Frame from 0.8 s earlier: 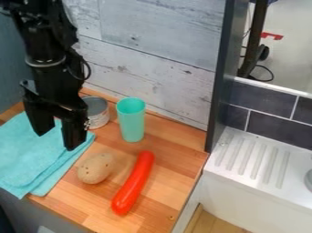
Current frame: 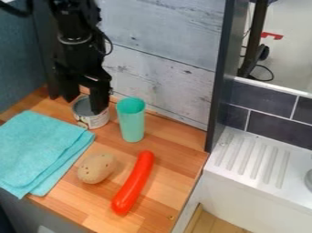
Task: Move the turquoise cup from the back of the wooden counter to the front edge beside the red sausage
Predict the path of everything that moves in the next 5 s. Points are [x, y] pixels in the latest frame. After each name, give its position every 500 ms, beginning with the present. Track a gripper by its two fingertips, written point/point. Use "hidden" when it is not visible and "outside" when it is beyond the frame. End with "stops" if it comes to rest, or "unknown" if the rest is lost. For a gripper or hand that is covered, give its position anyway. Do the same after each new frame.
turquoise cup: [131, 119] [131, 119] [131, 119] [133, 118] [135, 117] [144, 114] [158, 127] [166, 169] [160, 210] [155, 213] [150, 217]
black robot gripper: [73, 98]/[97, 113] [86, 99]/[109, 111] [99, 99]/[121, 109] [110, 102]/[127, 108] [120, 105]/[128, 107] [131, 102]/[136, 104] [144, 113]/[149, 116] [153, 149]/[158, 153] [149, 186]/[154, 192] [144, 190]/[149, 195] [140, 194]/[144, 199]

